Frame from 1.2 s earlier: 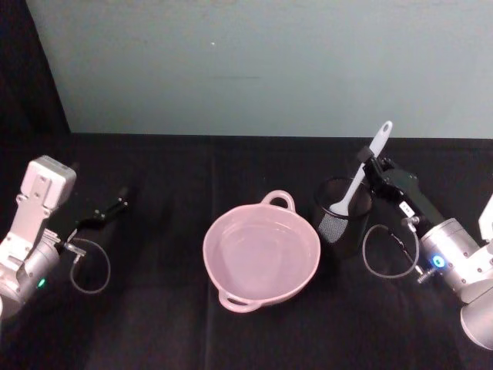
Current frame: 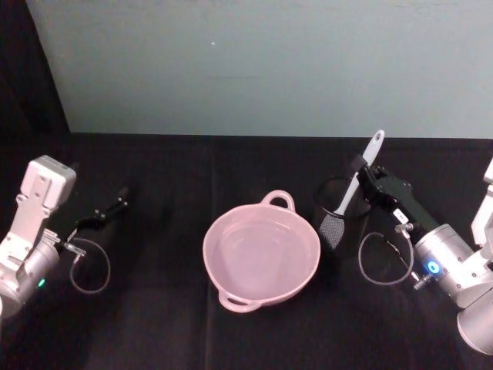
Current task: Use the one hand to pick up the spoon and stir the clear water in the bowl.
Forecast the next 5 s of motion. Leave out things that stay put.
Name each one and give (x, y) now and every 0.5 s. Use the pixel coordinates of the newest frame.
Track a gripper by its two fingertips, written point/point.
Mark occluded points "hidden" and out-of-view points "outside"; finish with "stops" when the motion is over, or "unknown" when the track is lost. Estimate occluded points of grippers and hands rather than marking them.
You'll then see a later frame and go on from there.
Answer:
robot's right gripper: (356, 163)/(360, 163) (356, 164)/(360, 163) (351, 163)/(362, 162) (344, 162)/(369, 161) (341, 163)/(372, 161) (342, 168)/(378, 163) (351, 176)/(392, 165) (368, 181)/(414, 164) (411, 189)/(464, 173) (424, 209)/(479, 196) (423, 210)/(477, 198)

